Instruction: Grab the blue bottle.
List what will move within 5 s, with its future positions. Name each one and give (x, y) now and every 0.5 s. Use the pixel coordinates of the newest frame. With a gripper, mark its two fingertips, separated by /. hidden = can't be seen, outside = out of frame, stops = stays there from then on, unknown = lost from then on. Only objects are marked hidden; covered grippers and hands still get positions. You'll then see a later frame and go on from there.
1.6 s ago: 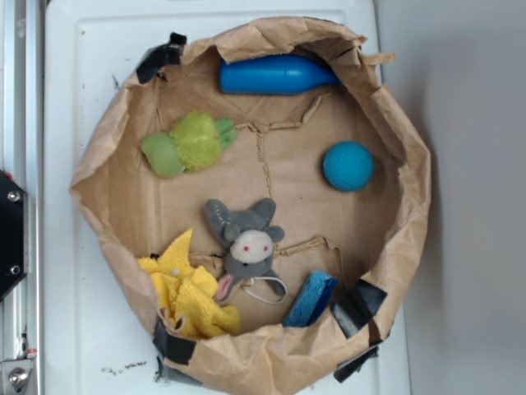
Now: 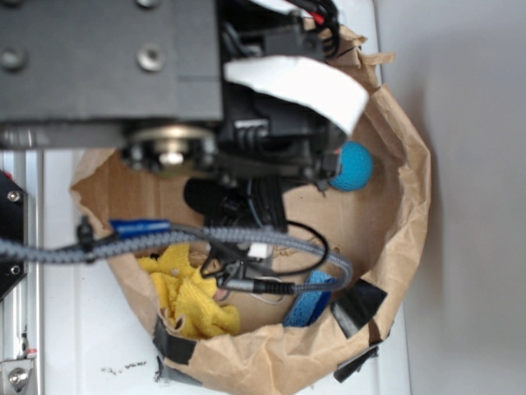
black robot gripper: (251, 221)/(263, 132) (255, 214)/(270, 125) (265, 162)/(279, 80) (271, 158)/(286, 81) (278, 184)/(293, 108) (278, 170)/(293, 95) (274, 150)/(288, 77) (270, 140)/(284, 68) (275, 131)/(286, 61) (278, 124)/(287, 56) (266, 136)/(279, 64)

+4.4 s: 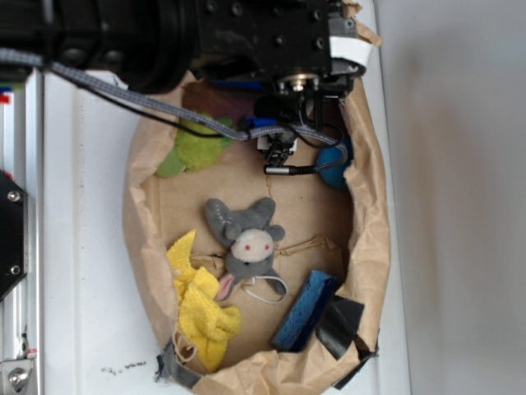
blue plastic bottle: (273, 72) (271, 76) (270, 74) (272, 72) (274, 74) (276, 81) (278, 87) (279, 92) (278, 92) (274, 99) (238, 125)
black robot gripper: (279, 123)/(288, 56) (270, 132)/(282, 61) (264, 136)/(276, 64) (275, 118)/(285, 51) (279, 117)/(288, 53) (281, 119)/(292, 58) (284, 121)/(296, 62) (286, 121)/(299, 66) (284, 118)/(298, 67) (280, 120)/(293, 78) (249, 149)/(261, 107)

